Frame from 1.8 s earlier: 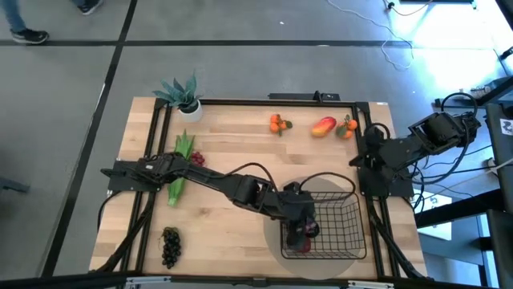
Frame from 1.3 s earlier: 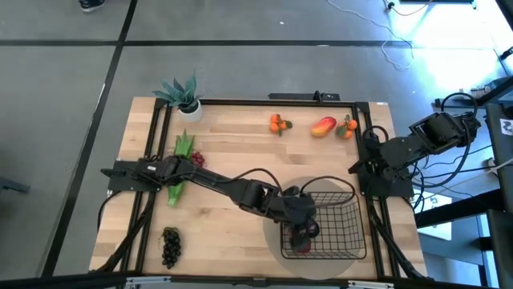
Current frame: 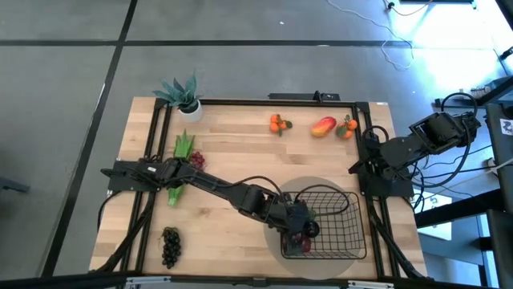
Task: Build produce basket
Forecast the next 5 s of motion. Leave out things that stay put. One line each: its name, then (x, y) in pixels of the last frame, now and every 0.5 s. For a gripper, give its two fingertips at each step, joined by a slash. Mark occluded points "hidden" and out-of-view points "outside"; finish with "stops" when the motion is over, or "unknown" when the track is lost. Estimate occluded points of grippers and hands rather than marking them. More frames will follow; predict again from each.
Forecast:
robot's left gripper: (303, 230)/(303, 230) (300, 225)/(300, 227) (301, 217)/(302, 222) (300, 210)/(301, 215) (289, 186)/(291, 191) (256, 159)/(259, 164) (248, 143)/(250, 147) (242, 133)/(245, 136) (213, 150)/(217, 153) (194, 163)/(197, 165) (192, 163)/(195, 165)
robot's right gripper: (350, 173)/(350, 173) (350, 173)/(350, 173) (350, 173)/(350, 173) (350, 173)/(350, 173) (348, 171)/(348, 171) (338, 158)/(338, 158) (332, 144)/(332, 144) (313, 134)/(313, 134) (311, 130)/(311, 130) stops

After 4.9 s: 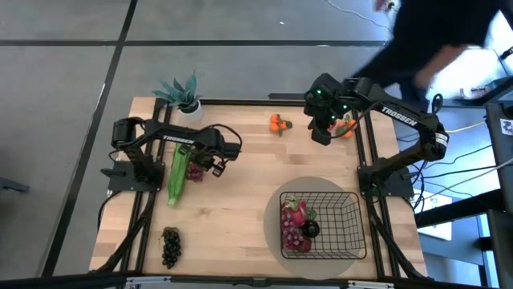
red grape bunch: (195, 166) (195, 166) (194, 166) (192, 167) (201, 165) (228, 165) (265, 171) (286, 208) (295, 233) (299, 237) (300, 237)
robot's left gripper: (192, 163)/(196, 165) (193, 164)/(196, 166) (192, 164)/(195, 166) (190, 167)/(193, 168) (200, 167)/(200, 167) (231, 156)/(231, 156) (260, 163)/(260, 163) (285, 208)/(285, 208) (290, 235)/(290, 235) (301, 232)/(301, 232) (299, 233)/(299, 233)
robot's right gripper: (309, 128)/(309, 128) (309, 128)/(309, 128) (309, 128)/(309, 128) (309, 128)/(309, 128) (311, 129)/(311, 129) (324, 134)/(324, 134) (331, 132)/(331, 132) (332, 137)/(332, 137) (338, 154)/(338, 154) (344, 160)/(344, 160) (344, 160)/(344, 160)

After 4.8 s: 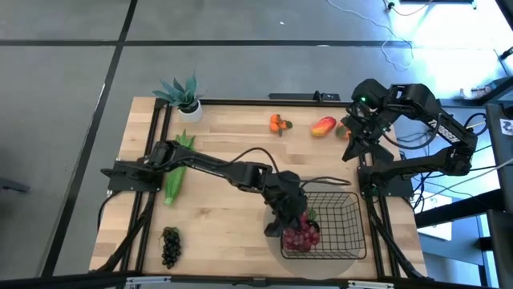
robot's left gripper: (301, 231)/(301, 231) (298, 235)/(298, 235) (298, 235)/(298, 236) (293, 224)/(292, 228) (275, 180)/(277, 184) (247, 147)/(250, 150) (228, 130)/(231, 134) (223, 116)/(225, 120) (220, 111)/(222, 114) (228, 108)/(231, 110) (238, 107)/(239, 110)
robot's right gripper: (344, 160)/(344, 160) (344, 160)/(344, 160) (344, 160)/(344, 160) (344, 160)/(344, 160) (342, 150)/(342, 150) (331, 141)/(331, 141) (304, 130)/(304, 130) (288, 127)/(290, 121) (295, 129)/(297, 124) (317, 134)/(316, 128) (319, 134)/(318, 128)

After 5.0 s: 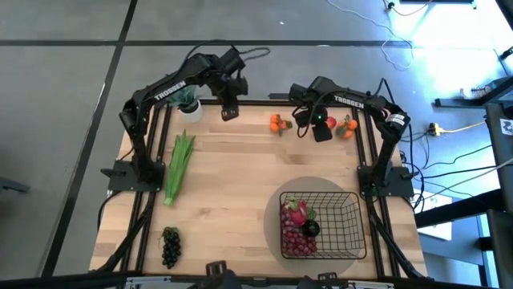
robot's right gripper: (319, 134)/(318, 128) (319, 134)/(318, 128) (319, 134)/(318, 128) (319, 135)/(317, 129) (317, 135)/(316, 127) (317, 138)/(318, 124) (322, 131)/(324, 114) (323, 130)/(323, 114) (321, 133)/(315, 119) (322, 138)/(317, 123) (322, 139)/(316, 124)

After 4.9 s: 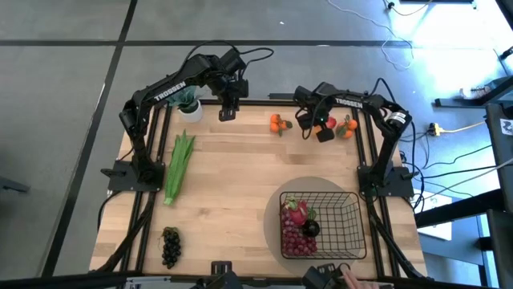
red-yellow mango: (323, 126) (324, 126) (325, 127) (326, 127) (327, 126) (327, 126) (329, 126) (333, 126) stops
robot's left gripper: (239, 106)/(239, 110) (239, 106)/(239, 110) (239, 106)/(239, 110) (239, 106)/(239, 110) (241, 105)/(241, 108) (252, 93)/(252, 97) stops
robot's right gripper: (321, 138)/(316, 123) (323, 141)/(317, 126) (323, 142)/(319, 127) (321, 141)/(317, 126) (317, 138)/(314, 123) (317, 138)/(314, 123) (320, 139)/(316, 123) (328, 143)/(323, 128) stops

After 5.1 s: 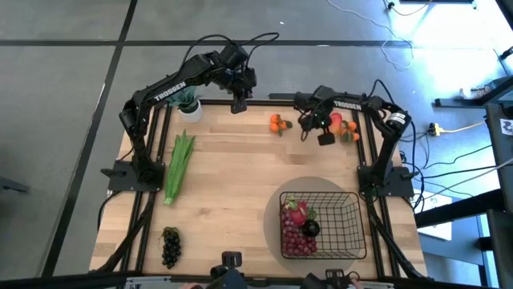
red-yellow mango: (334, 124) (333, 125) (333, 125) (333, 125) (333, 125) (333, 125) (333, 125) (332, 125) (330, 124) (328, 124) (321, 122)
robot's right gripper: (326, 140)/(323, 125) (315, 124)/(326, 112) (327, 114)/(345, 110) (325, 114)/(345, 114) (324, 124)/(342, 126) (323, 124)/(340, 127) (324, 129)/(341, 131) (322, 127)/(339, 129) (322, 125)/(336, 128) (320, 125)/(330, 126) (312, 127)/(322, 123)

